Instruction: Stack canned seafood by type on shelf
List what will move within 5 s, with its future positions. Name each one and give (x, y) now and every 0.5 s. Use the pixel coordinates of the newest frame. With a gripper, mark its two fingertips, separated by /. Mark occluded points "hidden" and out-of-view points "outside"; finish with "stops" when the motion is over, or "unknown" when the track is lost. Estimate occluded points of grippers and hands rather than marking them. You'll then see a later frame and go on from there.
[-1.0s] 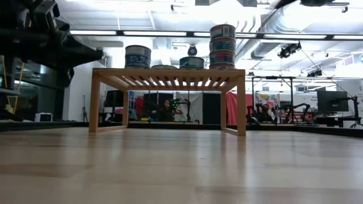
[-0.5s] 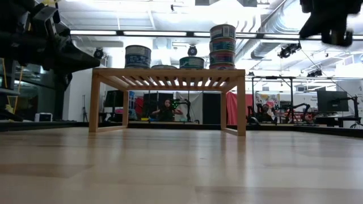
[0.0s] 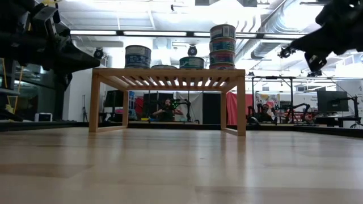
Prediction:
robot's left gripper: (99, 63)/(99, 63) (99, 64)/(99, 63) (99, 63)/(99, 63) (92, 34)/(92, 33) stops
robot's right gripper: (289, 46)/(289, 46) (290, 67)/(290, 67) (290, 64)/(290, 64) stops

